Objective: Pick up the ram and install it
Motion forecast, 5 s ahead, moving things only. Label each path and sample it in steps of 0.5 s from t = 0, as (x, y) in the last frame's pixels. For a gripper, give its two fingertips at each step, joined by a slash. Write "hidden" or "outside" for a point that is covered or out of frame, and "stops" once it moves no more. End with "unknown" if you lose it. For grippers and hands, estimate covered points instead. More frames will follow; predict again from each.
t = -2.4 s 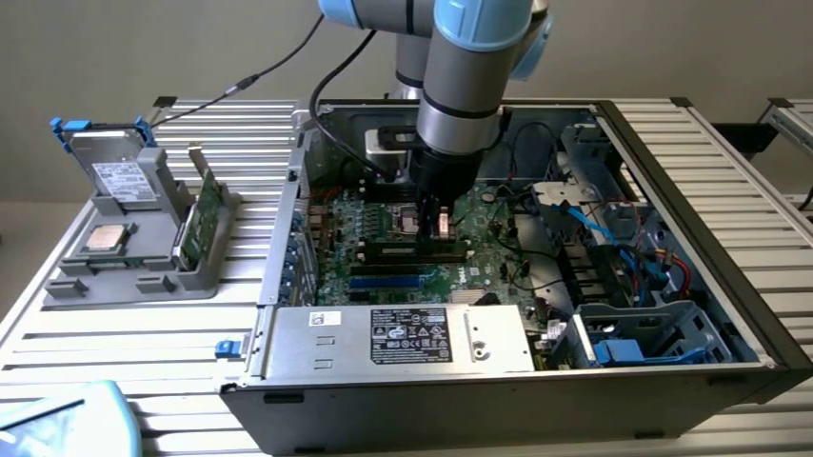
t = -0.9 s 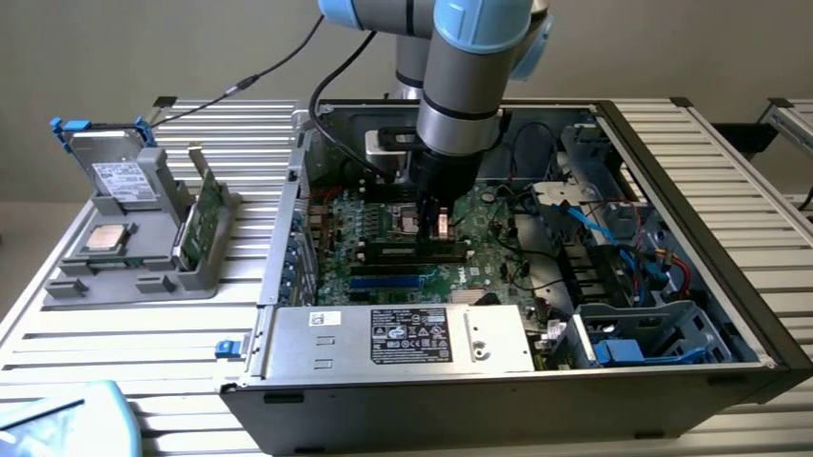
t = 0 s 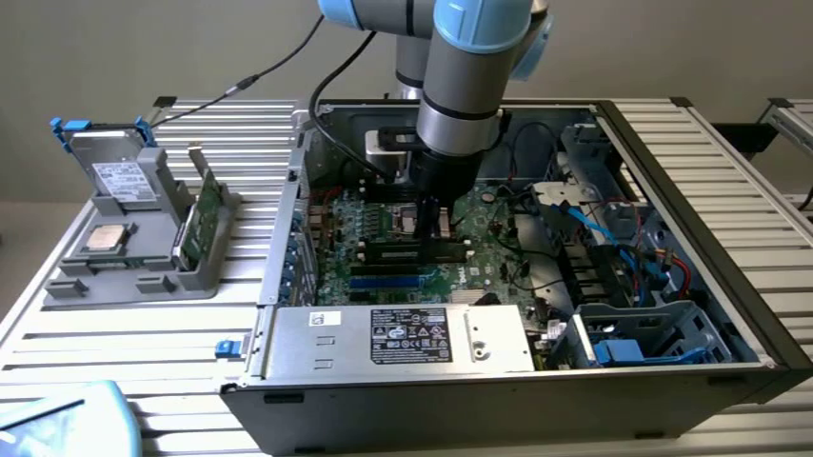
gripper: (421, 239)/(425, 259) (421, 234)/(426, 261) (420, 232)/(424, 259) (418, 229)/(422, 256) (419, 223)/(423, 250) (419, 222)/(422, 247) (420, 230)/(421, 241) (420, 235)/(420, 235) stops

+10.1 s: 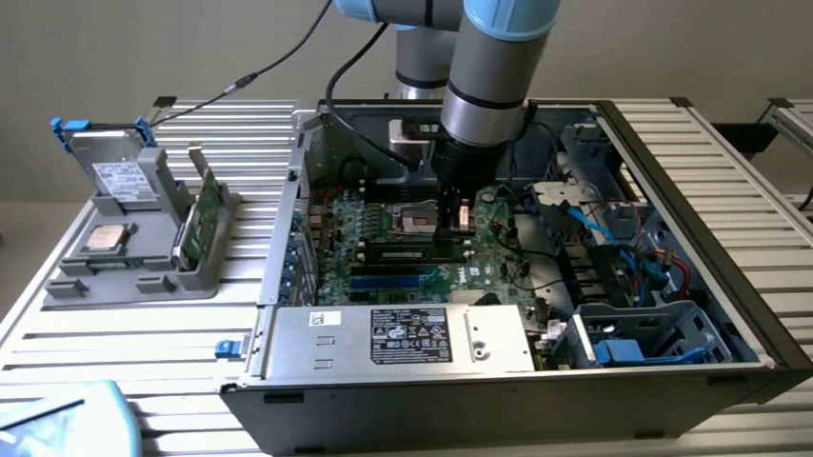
gripper: (441, 243)/(441, 243) (441, 242)/(441, 243) (439, 241)/(439, 241) (436, 238)/(436, 238) (428, 238)/(428, 239) (421, 238)/(421, 239) (416, 239)/(416, 239) (411, 239)/(411, 239) (407, 239)/(407, 240) stops

